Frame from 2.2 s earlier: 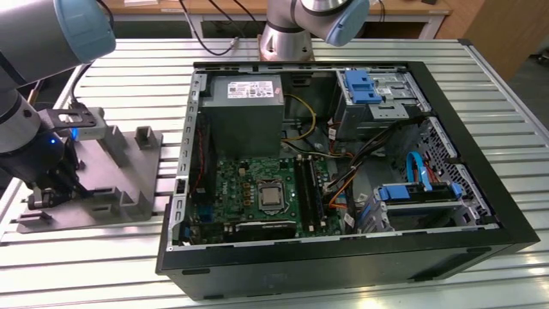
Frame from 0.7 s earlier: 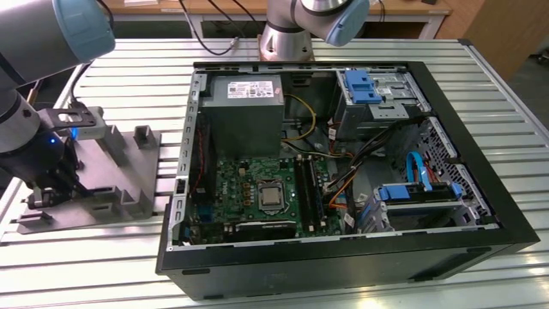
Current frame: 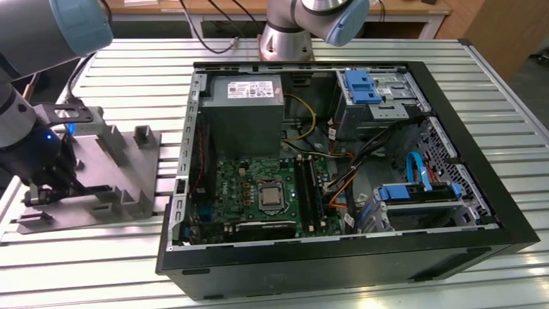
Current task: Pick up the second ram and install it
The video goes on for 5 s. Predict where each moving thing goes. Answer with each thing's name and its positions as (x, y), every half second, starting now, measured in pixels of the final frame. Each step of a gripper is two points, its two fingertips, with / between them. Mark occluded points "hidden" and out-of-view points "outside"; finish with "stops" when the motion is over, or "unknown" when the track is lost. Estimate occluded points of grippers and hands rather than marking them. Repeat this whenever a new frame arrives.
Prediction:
RAM stick: (68, 194) (65, 191) (60, 187) (56, 184) (48, 177) (39, 168) (30, 159) (21, 149) (10, 139) (4, 131) (3, 127)
gripper: (80, 199)/(80, 201) (77, 196)/(76, 198) (74, 193)/(73, 195) (69, 189)/(69, 192) (62, 184)/(62, 186) (54, 176)/(54, 179) (43, 167)/(43, 169) (33, 158)/(32, 160) (22, 148)/(21, 150) (10, 138)/(9, 140) outside

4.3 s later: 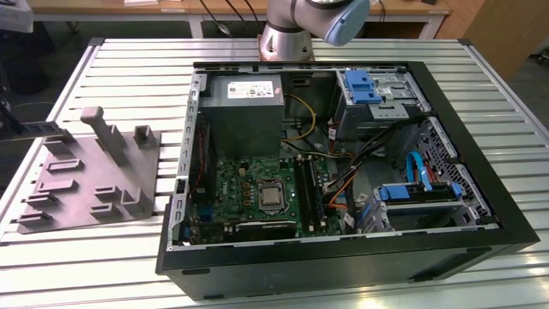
RAM stick: (4, 132) (3, 128) (2, 124) (1, 120) (0, 117) (6, 115) (21, 114) (41, 114) (59, 114) (78, 113) (97, 112)
gripper: (15, 142)/(14, 144) (3, 132)/(2, 134) outside outside outside (12, 124)/(11, 126) (29, 123)/(28, 125) (53, 121)/(52, 124) (72, 120)/(71, 123) (91, 119)/(90, 122) (109, 118)/(109, 121)

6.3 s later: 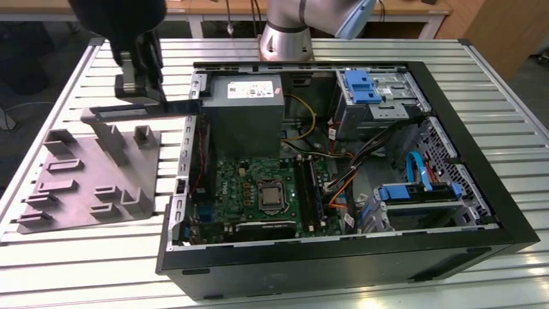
RAM stick: (146, 111) (164, 110) (183, 110) (201, 109) (218, 110) (233, 113) (241, 117) (250, 123) (260, 129) (266, 135) (270, 141)
gripper: (157, 116)/(157, 118) (175, 115)/(175, 117) (193, 114)/(193, 116) (211, 113)/(211, 115) (228, 112)/(229, 115) (241, 116)/(241, 118) (250, 120)/(250, 123) (258, 126)/(258, 128) (268, 131)/(269, 134) (277, 137)/(278, 139) (279, 145)/(280, 147)

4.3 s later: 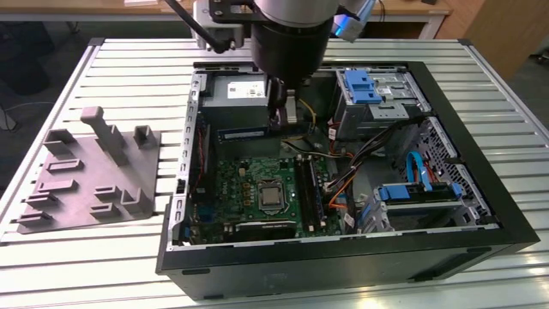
RAM stick: (265, 132) (269, 139) (274, 145) (277, 149) (280, 153) (280, 156) stops
gripper: (274, 134)/(275, 137) (279, 141)/(279, 144) (283, 147)/(284, 150) (289, 151)/(290, 153) (290, 155)/(290, 157) (291, 158)/(291, 160) stops

